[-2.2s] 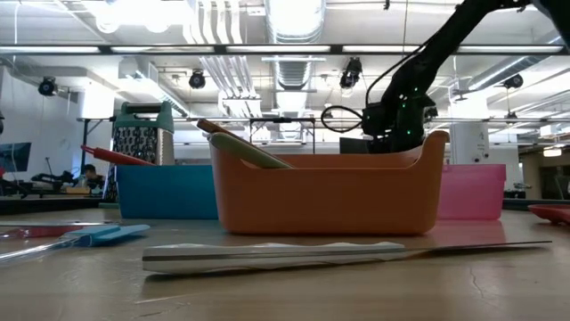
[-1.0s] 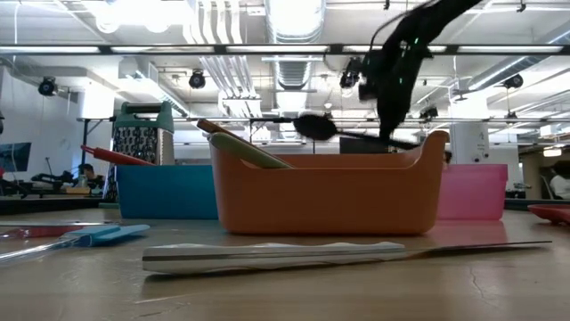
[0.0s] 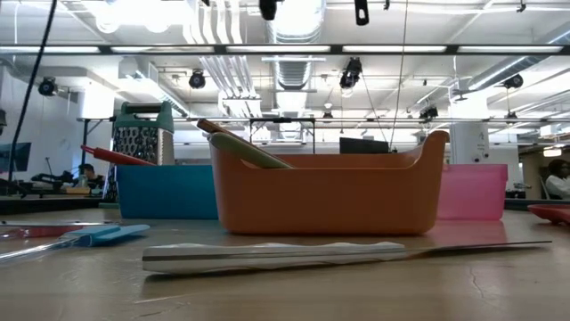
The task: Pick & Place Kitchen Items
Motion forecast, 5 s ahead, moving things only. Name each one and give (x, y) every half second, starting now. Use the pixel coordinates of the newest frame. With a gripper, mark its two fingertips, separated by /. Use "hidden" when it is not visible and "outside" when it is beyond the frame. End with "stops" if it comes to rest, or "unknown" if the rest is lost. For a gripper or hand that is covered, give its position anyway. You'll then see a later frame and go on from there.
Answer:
black serving spoon: (361, 5) (356, 4) (355, 4) (356, 4) (329, 6) hidden (220, 27) (178, 93) (174, 136) (175, 158) (161, 167)
robot's left gripper: outside outside outside outside outside (212, 6)/(212, 3) (181, 25)/(181, 22) (125, 81)/(125, 78) (135, 121)/(135, 119) (138, 144)/(140, 137) (147, 109)/(152, 92)
robot's right gripper: outside outside outside outside outside (381, 13)/(387, 19) (375, 30)/(382, 35) stops

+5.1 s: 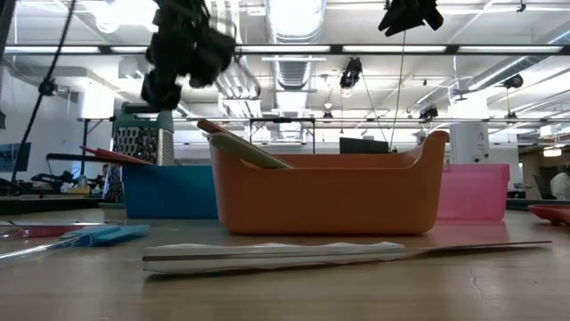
robot's left gripper: (162, 93)/(166, 76) outside outside outside outside outside outside (29, 22)/(29, 21) outside outside outside
robot's right gripper: (379, 33)/(384, 38) (379, 34)/(385, 39) (383, 34)/(387, 39) (390, 28)/(394, 33) (399, 5)/(400, 10) outside outside outside outside outside outside

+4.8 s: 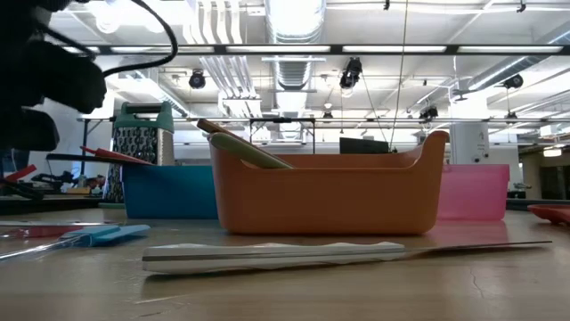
wooden-handled knife: (18, 224) (18, 224) (20, 222) (37, 78) (166, 26) (247, 59) (273, 110) (281, 145) (285, 163) stops
robot's left gripper: outside outside outside outside (181, 27)/(181, 21) (235, 67)/(237, 62) (270, 107)/(273, 102) (270, 138)/(273, 133) (269, 132)/(283, 102) (287, 35)/outside outside

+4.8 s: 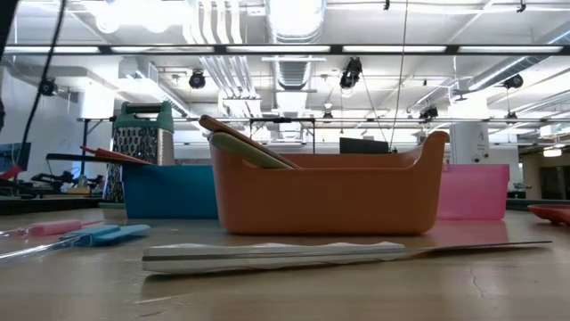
robot's left gripper: outside outside outside outside (173, 10)/outside (195, 16)/outside outside outside (191, 11)/outside (180, 36)/(183, 24) (176, 44)/(179, 35)

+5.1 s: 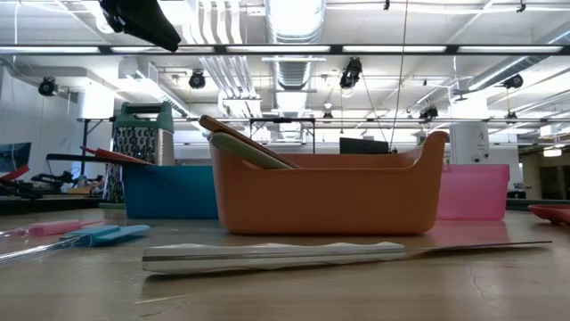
pink spatula with clear handle: (27, 231) (27, 231) (27, 231) (27, 231) (27, 231) (27, 231) (27, 231) (27, 231) (25, 225) (24, 220) (44, 182)
robot's left gripper: (176, 46)/(179, 39) (168, 63)/(168, 57) (157, 74)/(155, 69) (158, 69)/(159, 61) (115, 54)/(118, 39) (35, 51)/(45, 41) (56, 89)/(62, 79) (60, 152)/(72, 142) (72, 192)/(81, 193) (56, 233)/(62, 241) (65, 213)/(65, 213)
robot's right gripper: outside outside outside outside (412, 0)/(416, 8) (409, 10)/(412, 13) (408, 19)/(411, 21) stops

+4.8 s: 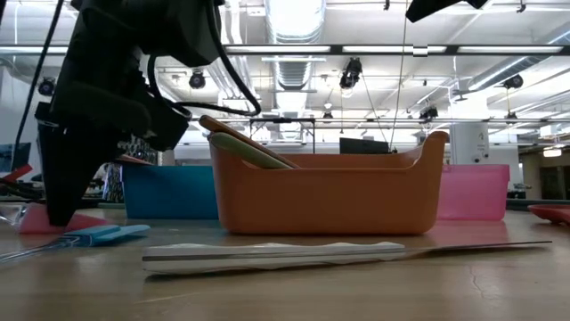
pink spatula with clear handle: (23, 217) (75, 130) (116, 62) hidden hidden hidden hidden hidden (406, 16) hidden hidden
robot's left gripper: (57, 235)/(58, 236) (88, 148)/(89, 146) (217, 11)/(218, 8) outside outside outside outside outside outside outside outside
robot's right gripper: (408, 18)/(410, 20) (408, 18)/(410, 20) (400, 10)/(402, 13) outside outside outside outside outside (416, 51)/(416, 51) (405, 124)/(405, 124) (392, 182)/(392, 182)

